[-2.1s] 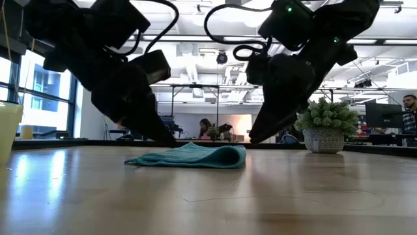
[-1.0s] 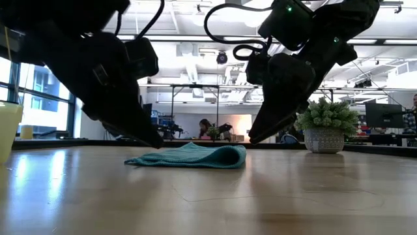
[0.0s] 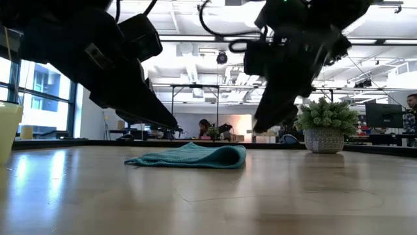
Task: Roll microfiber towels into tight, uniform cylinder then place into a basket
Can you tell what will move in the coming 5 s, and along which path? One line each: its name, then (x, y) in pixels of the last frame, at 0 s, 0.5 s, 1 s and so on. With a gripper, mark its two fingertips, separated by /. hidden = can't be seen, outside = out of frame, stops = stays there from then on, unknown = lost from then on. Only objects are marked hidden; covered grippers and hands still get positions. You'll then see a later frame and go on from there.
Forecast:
teal microfiber towel: (193, 157) (193, 157) (193, 157) (193, 157) (193, 157) (193, 157) (193, 157) (195, 155) (198, 154) (203, 156) (208, 158)
robot's left gripper: (178, 113)/(177, 111) (174, 66)/(166, 54) (129, 88)/(119, 81) (122, 117)/(112, 115) (120, 111)/(110, 107) (113, 109)/(100, 103) (109, 112)/(96, 107) (105, 116)/(92, 112) (101, 119)/(87, 115) (101, 119)/(88, 116) (106, 116)/(91, 112)
robot's right gripper: (254, 125)/(254, 134) (289, 25)/(271, 45) (274, 41)/(259, 52) (259, 119)/(250, 117) (214, 133)/(211, 125) (211, 148)/(208, 137) (221, 156)/(217, 146) (218, 151)/(218, 150) (223, 119)/(223, 119) (240, 125)/(240, 125) (267, 140)/(263, 137)

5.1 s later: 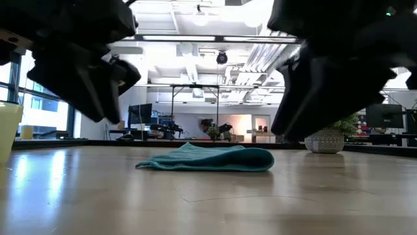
teal microfiber towel: (208, 159) (208, 159) (208, 159) (208, 158) (210, 158) (211, 159) (213, 160) (217, 160) (207, 152) (197, 145) (189, 146)
robot's left gripper: (114, 111)/(99, 108) (134, 101)/(121, 100) (132, 103)/(119, 102) (136, 100)/(125, 98) (156, 118)/(136, 123) (176, 145)/(151, 159) (178, 156)/(162, 164) (172, 158)/(171, 158) (167, 131)/(167, 131) (150, 140)/(150, 140) (140, 131)/(140, 131)
robot's right gripper: (282, 140)/(272, 134) (275, 166)/(259, 151) (270, 171)/(256, 157) (264, 164)/(263, 163) (265, 160)/(265, 160) (268, 163)/(268, 163) (264, 160)/(264, 160) (268, 161)/(268, 161) (255, 132)/(255, 132) (251, 140)/(251, 140) (247, 140)/(247, 140)

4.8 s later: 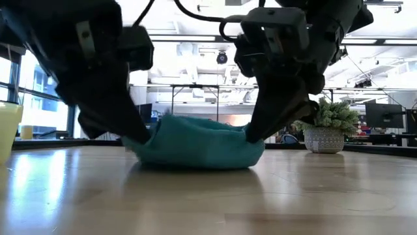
teal microfiber towel: (194, 144) (182, 148) (176, 146) (160, 151) (156, 151) (152, 152) (141, 153) (134, 151) (134, 152) (135, 155) (136, 155)
robot's left gripper: (152, 128)/(152, 128) (125, 144)/(125, 144) (134, 123)/(135, 122) (113, 143)/(113, 142) (109, 146)/(109, 146) (106, 148)/(106, 148) (100, 142)/(101, 139) (117, 56)/(111, 38) (121, 138)/(118, 135) (99, 145)/(97, 145) (105, 114)/(91, 113)
robot's right gripper: (250, 140)/(250, 140) (240, 136)/(240, 136) (237, 152)/(237, 152) (226, 153)/(231, 154) (196, 124)/(199, 126) (191, 151)/(196, 151) (186, 176)/(192, 172) (180, 172)/(185, 169) stops

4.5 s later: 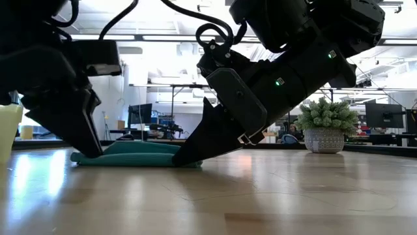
teal microfiber towel: (135, 155) (136, 155) (137, 155) (139, 155) (140, 155) (127, 153) (124, 149) (123, 155) (124, 154) (126, 153) (128, 152)
robot's left gripper: (99, 145)/(97, 145) (105, 114)/(91, 113) (111, 145)/(91, 154) (101, 149)/(94, 153) (95, 152)/(95, 153) (78, 130)/(77, 130) (69, 128)/(69, 127) (80, 151)/(80, 151) stops
robot's right gripper: (178, 170)/(185, 168) (178, 170)/(185, 168) (178, 170)/(185, 168) (182, 165)/(186, 162) (195, 170)/(195, 167) (183, 166)/(183, 166) (162, 139)/(162, 139) (175, 153)/(177, 154) (179, 108)/(178, 109) (165, 146)/(165, 136) (163, 151)/(164, 140)

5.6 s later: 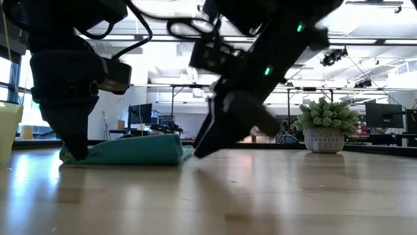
teal microfiber towel: (129, 151) (126, 152) (123, 153) (119, 152) (109, 149) (100, 149) (96, 149) (96, 149) (110, 148) (128, 146) (173, 147)
robot's left gripper: (77, 152)/(78, 152) (77, 152)/(77, 152) (78, 152)/(78, 152) (75, 147)/(75, 146) (56, 131)/(52, 129) (47, 101)/(25, 97) (68, 70)/(44, 62) (84, 73)/(72, 66) (70, 58)/(46, 43) (128, 93)/(114, 91) (156, 99)/(150, 97)
robot's right gripper: (193, 156)/(193, 148) (161, 145)/(164, 137) (162, 160)/(166, 148) (164, 180)/(168, 170) (171, 186)/(172, 186) (169, 190)/(170, 191) (160, 184)/(161, 185) (159, 184)/(160, 185) (156, 178)/(157, 179) (171, 174)/(172, 175) (224, 160)/(224, 160)

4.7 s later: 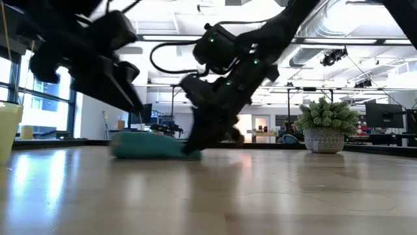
teal microfiber towel: (154, 147) (186, 147) (192, 148) (193, 148) (192, 146) (196, 149) (199, 149) (200, 149) (197, 150) (195, 151) (192, 148)
robot's left gripper: (141, 99)/(131, 98) (167, 109)/(161, 109) (169, 129)/(167, 135) (167, 138)/(167, 138) (157, 129)/(157, 128) (159, 149)/(160, 148) (159, 154)/(160, 153) (160, 154)/(160, 153) (159, 154)/(160, 153) (158, 152)/(159, 151) (152, 127)/(152, 116)
robot's right gripper: (189, 169)/(190, 169) (225, 160)/(226, 160) (224, 159)/(224, 159) (222, 157)/(223, 157) (220, 143)/(220, 144) (221, 145)/(221, 145) (233, 115)/(235, 118) (220, 135)/(220, 132) (230, 153)/(229, 144) (235, 166)/(234, 158) (242, 170)/(242, 170)

